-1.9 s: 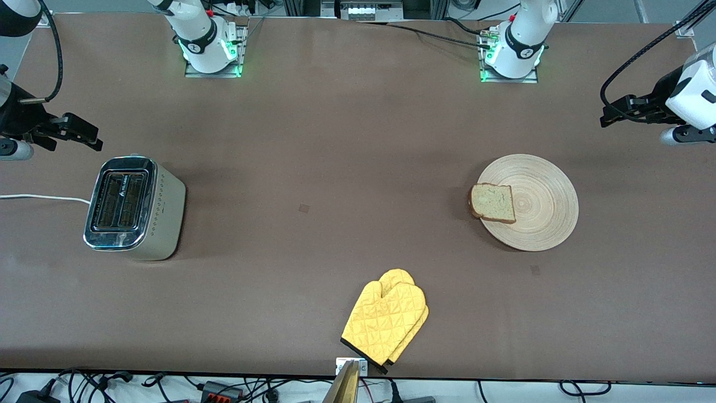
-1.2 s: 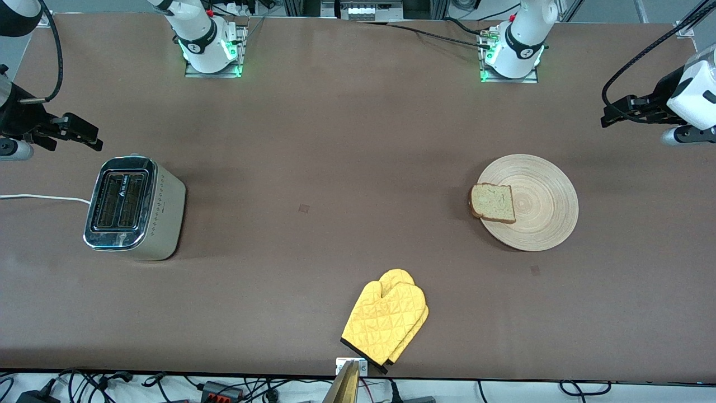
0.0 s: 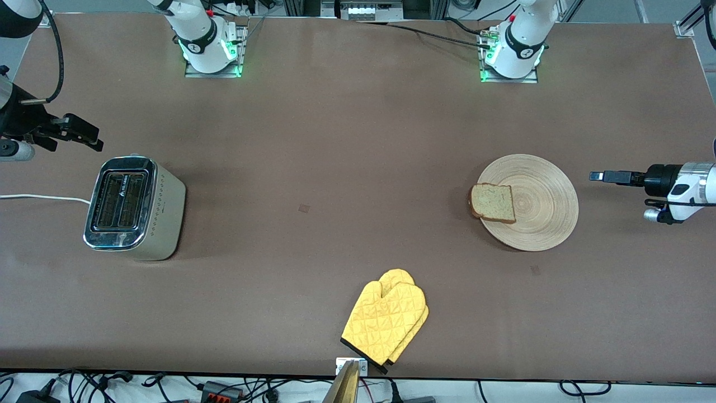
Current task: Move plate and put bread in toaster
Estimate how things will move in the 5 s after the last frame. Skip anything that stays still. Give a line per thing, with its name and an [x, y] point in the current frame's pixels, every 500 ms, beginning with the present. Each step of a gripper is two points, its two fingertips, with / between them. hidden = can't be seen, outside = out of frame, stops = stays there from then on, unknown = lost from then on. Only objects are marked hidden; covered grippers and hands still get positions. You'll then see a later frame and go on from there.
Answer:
round wooden plate: [527, 201] [527, 201] [527, 201] [527, 201] [527, 201] [527, 201] [523, 203] [493, 201] [454, 198] [415, 194] [374, 192]
slice of bread: [492, 203] [492, 203] [492, 203] [492, 203] [492, 203] [492, 203] [487, 206] [456, 202] [416, 196] [377, 190] [335, 189]
robot's left gripper: [590, 176]/[609, 179] [581, 181]/[593, 182] [565, 183]/[575, 182] [559, 185]/[568, 183] [556, 185]/[562, 185] [553, 187]/[558, 187] [553, 186]/[554, 186] [540, 185]/[541, 186] [508, 186]/[509, 187] [452, 181]/[453, 182] [405, 176]/[406, 177]
robot's right gripper: [56, 147]/[98, 147] [56, 147]/[98, 147] [56, 147]/[98, 147] [55, 148]/[98, 148] [54, 149]/[97, 149] [54, 149]/[97, 149] [54, 149]/[96, 149] [57, 154]/[98, 155] [57, 149]/[98, 149] [59, 150]/[100, 151] [86, 158]/[126, 156]

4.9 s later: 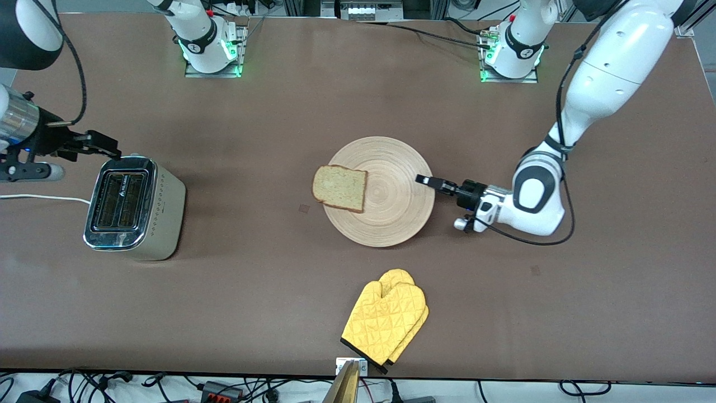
round wooden plate: [379, 191] [357, 192] [335, 193] [329, 196] stops
slice of bread: [340, 188] [319, 190] [298, 193] stops
robot's left gripper: [415, 178]/[416, 178] [381, 175]/[383, 175] [369, 176]/[371, 176] [359, 180]/[360, 181] [359, 182]/[363, 183] [373, 189]/[379, 191] [444, 187]/[449, 190] [528, 184]/[538, 190] [591, 161]/[612, 167] [608, 139]/[650, 149] [613, 139]/[657, 149]
robot's right gripper: [76, 157]/[117, 156] [98, 169]/[138, 166] [105, 173]/[144, 169] [105, 174]/[144, 171] [103, 174]/[142, 171] [108, 177]/[146, 174] [158, 191]/[191, 187] [226, 203]/[253, 200] [245, 198]/[270, 196] [258, 195]/[282, 193] [265, 194]/[283, 193]

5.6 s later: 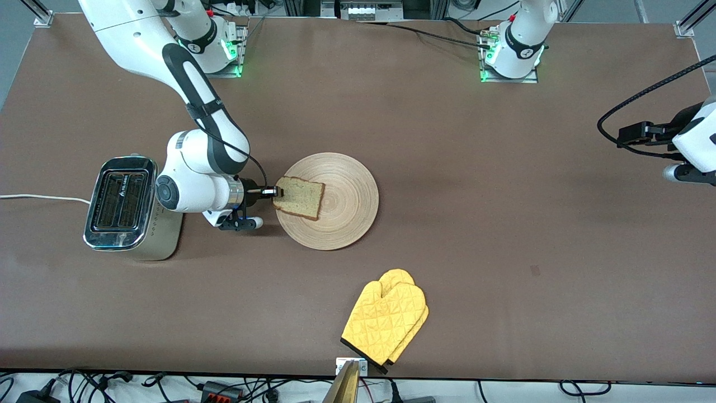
slice of bread: [300, 198] [299, 200] [271, 201] [186, 195] [130, 184] [113, 182] [111, 195] [114, 199] [120, 199] stops
robot's left gripper: [619, 143]/[666, 147] [613, 126]/[659, 126] [604, 127]/[647, 125] stops
robot's right gripper: [274, 193]/[280, 192] [276, 194]/[279, 194] [264, 192]/[267, 191] [158, 185]/[161, 185] [91, 168]/[95, 169] [86, 172]/[90, 173] [85, 192]/[89, 192] [86, 194]/[90, 194] [76, 192]/[108, 193] [52, 195]/[98, 198] [58, 194]/[99, 196]

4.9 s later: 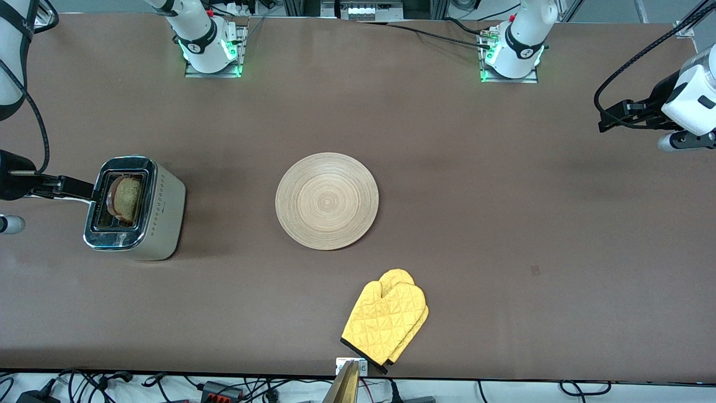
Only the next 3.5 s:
robot's right gripper: [54, 193]/[95, 196] [59, 194]/[99, 197] [35, 188]/[77, 190] [46, 163]/[88, 165] [47, 151]/[90, 154] stops

